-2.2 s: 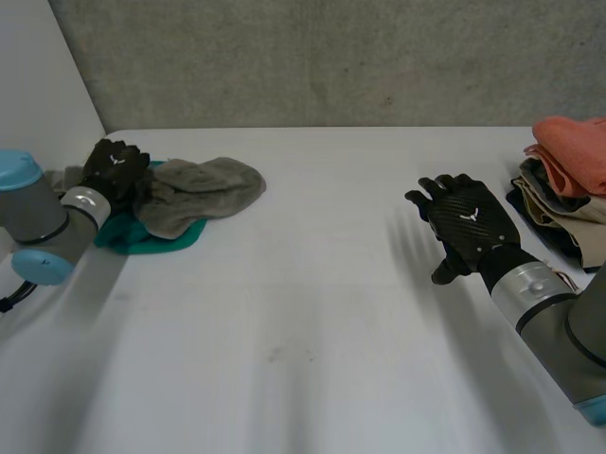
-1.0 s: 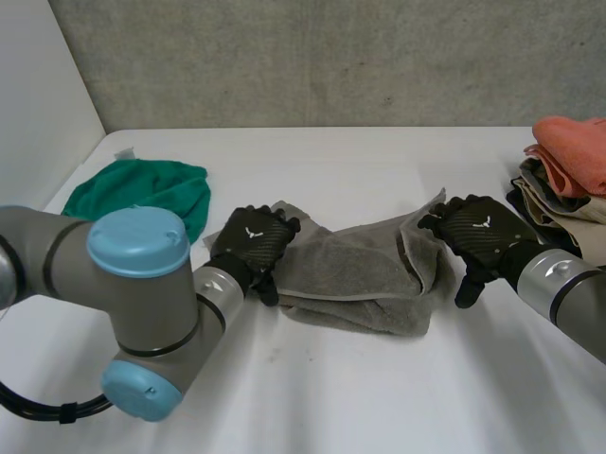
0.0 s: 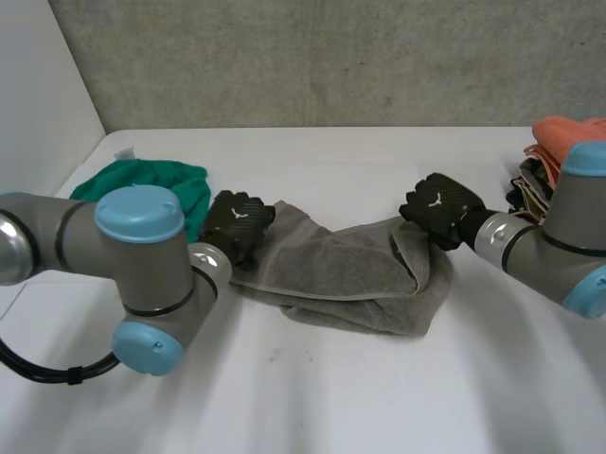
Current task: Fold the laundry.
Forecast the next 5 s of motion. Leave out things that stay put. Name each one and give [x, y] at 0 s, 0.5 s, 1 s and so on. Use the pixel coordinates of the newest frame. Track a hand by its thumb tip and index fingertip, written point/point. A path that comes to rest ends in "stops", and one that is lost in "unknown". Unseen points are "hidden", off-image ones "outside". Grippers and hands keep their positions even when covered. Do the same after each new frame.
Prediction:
grey towel: [336, 268] [336, 268] [336, 268] [331, 264] [319, 257] [314, 222] [340, 124] [375, 198] [376, 247] [362, 255] [343, 251]
left robot hand: [250, 266]/[271, 220] [252, 289]/[276, 238] [261, 279]/[283, 239] [250, 248]/[272, 213] [226, 200]/[247, 162] [197, 152]/[216, 117] [141, 57]/[155, 34] [235, 247]/[251, 176] [291, 253]/[307, 196] [263, 223]/[272, 186] [204, 183]/[212, 150]
right robot hand: [437, 245]/[404, 214] [454, 282]/[413, 226] [460, 302]/[420, 245] [465, 282]/[425, 223] [455, 239]/[416, 185] [430, 213]/[401, 185] [487, 75]/[471, 32] [444, 192]/[409, 134] [419, 206]/[346, 110] [430, 227]/[355, 126] [442, 199]/[397, 137]

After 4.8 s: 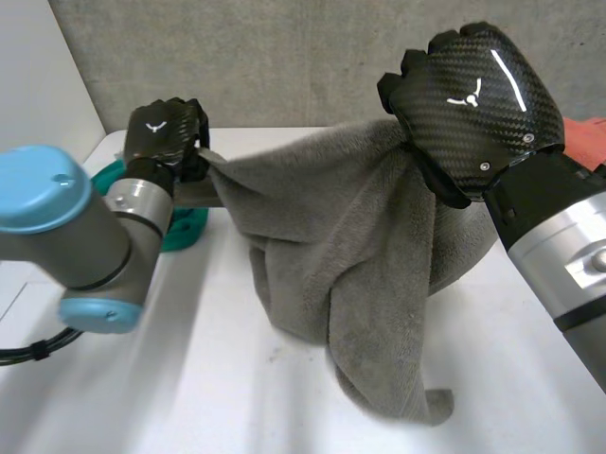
grey towel: [350, 241] [331, 265] [301, 120] [338, 235] [347, 233] [344, 232] [342, 235] [352, 255] [358, 249] [332, 111] [340, 274]
left robot hand: [200, 175]/[205, 147] [210, 194]/[223, 156] [191, 128]/[203, 82] [224, 265]/[238, 224] [211, 267]/[231, 223] [210, 291]/[230, 249] [202, 314]/[222, 274] [178, 323]/[194, 286] [179, 242]/[191, 208] [151, 116]/[165, 72] [183, 339]/[204, 307]
right robot hand: [456, 202]/[398, 123] [420, 194]/[395, 159] [437, 135]/[415, 89] [456, 298]/[427, 243] [502, 283]/[475, 222] [527, 271]/[505, 227] [549, 270]/[527, 239] [553, 303]/[521, 265] [546, 245]/[518, 210] [551, 116]/[533, 75] [535, 356]/[497, 321]

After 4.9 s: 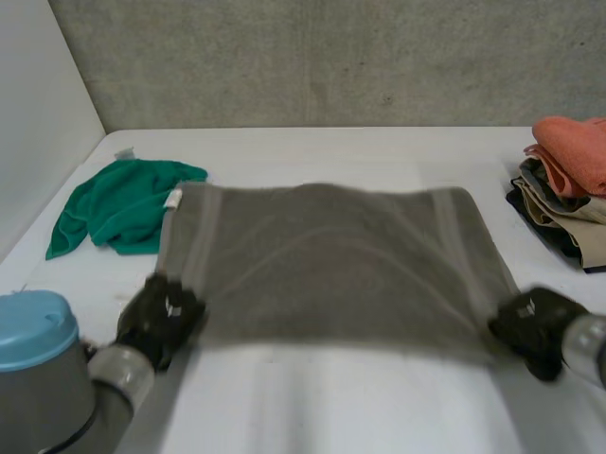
grey towel: [336, 270] [358, 291] [341, 265] [341, 265] [341, 265] [339, 264] [338, 264] [333, 265] [312, 268] [291, 272] [282, 273]
left robot hand: [180, 354]/[202, 322] [197, 282]/[212, 248] [215, 219]/[229, 180] [201, 247]/[224, 184] [187, 250]/[210, 192] [177, 235]/[197, 175] [167, 219]/[184, 158] [157, 208]/[171, 144] [148, 214]/[160, 140] [139, 221]/[149, 136] [198, 258]/[224, 174]
right robot hand: [538, 373]/[497, 336] [526, 291]/[495, 260] [467, 227]/[449, 181] [496, 284]/[470, 208] [502, 309]/[475, 233] [506, 311]/[479, 236] [511, 313]/[483, 238] [493, 314]/[464, 243] [386, 317]/[348, 256] [279, 319]/[233, 269] [324, 320]/[288, 255]

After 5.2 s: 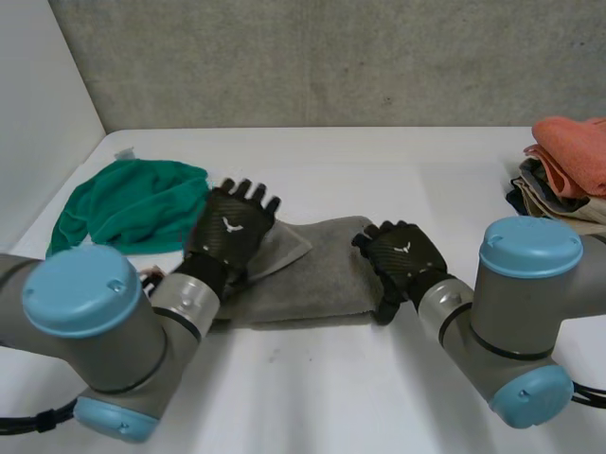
grey towel: [282, 273] [276, 270] [344, 287] [375, 295] [381, 297] [383, 297] [345, 305] [309, 311] [314, 312] [327, 309] [338, 305]
left robot hand: [241, 282]/[276, 201] [202, 253]/[209, 196] [201, 248]/[217, 169] [219, 245]/[237, 152] [249, 242]/[265, 143] [248, 256]/[267, 160] [246, 252]/[262, 155] [252, 257]/[265, 159] [264, 322]/[274, 225] [269, 334]/[280, 240] [284, 320]/[300, 228]
right robot hand: [382, 320]/[356, 242] [380, 316]/[359, 257] [460, 309]/[440, 264] [472, 296]/[455, 239] [438, 278]/[427, 194] [488, 311]/[465, 266] [419, 290]/[381, 236] [348, 293]/[317, 201] [353, 331]/[319, 253] [354, 350]/[328, 276] [377, 332]/[354, 252]

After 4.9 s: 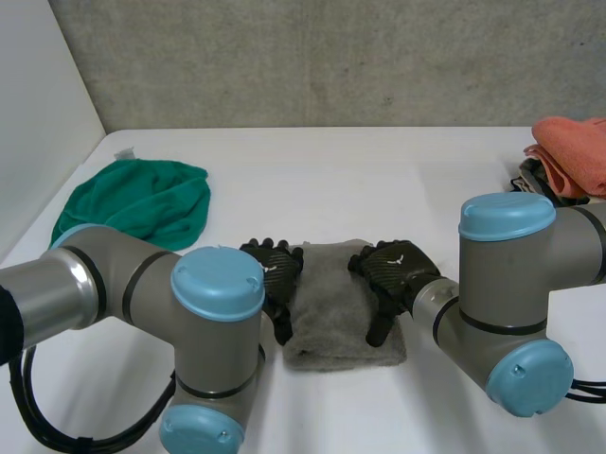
grey towel: [338, 305] [336, 305] [335, 295] [389, 229] [522, 98] [585, 103] [590, 139] stops
green towel: [135, 206] [135, 206] [135, 206] [135, 206] [135, 206] [135, 206] [135, 206] [135, 206] [141, 206] [172, 208] [263, 267]
left robot hand: [284, 340]/[298, 252] [291, 275]/[325, 172] [304, 268]/[354, 161] [308, 271]/[362, 164] [319, 280]/[385, 168] [323, 283]/[393, 170] [326, 283]/[394, 168] [287, 265]/[345, 157] [142, 201]/[161, 133] [213, 203]/[230, 162] [242, 248]/[265, 177]
right robot hand: [373, 341]/[352, 265] [375, 336]/[344, 252] [360, 353]/[328, 283] [408, 268]/[383, 219] [532, 131]/[508, 86] outside outside outside [437, 208]/[412, 102] [455, 262]/[433, 170] [455, 282]/[429, 194]

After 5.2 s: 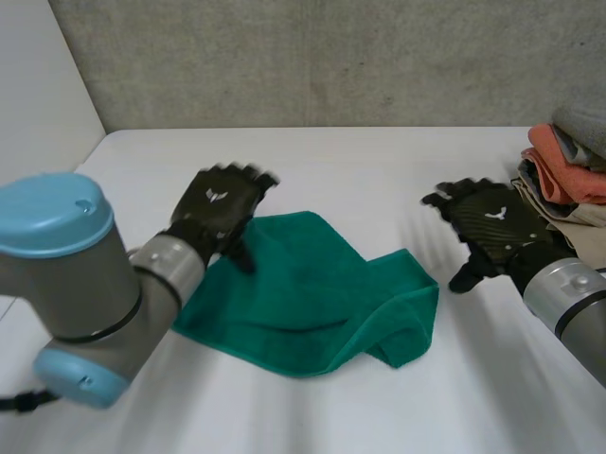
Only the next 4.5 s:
green towel: [306, 297] [307, 297] [311, 294] [315, 272] [317, 206] [311, 170] [330, 212] [341, 236] [339, 234] [334, 267]
left robot hand: [250, 270]/[276, 181] [198, 360]/[227, 290] [208, 336]/[237, 274] [203, 272]/[226, 233] [174, 160]/[186, 123] [169, 172]/[178, 129] [173, 203]/[184, 161] [176, 222]/[188, 181] [176, 225]/[188, 183] [159, 294]/[179, 251]
right robot hand: [454, 287]/[424, 200] [446, 325]/[403, 272] [433, 297]/[405, 264] [446, 262]/[421, 228] [457, 176]/[433, 136] [452, 227]/[424, 181] [470, 284]/[441, 232] [477, 314]/[453, 260] [474, 294]/[456, 249] [518, 309]/[487, 274]

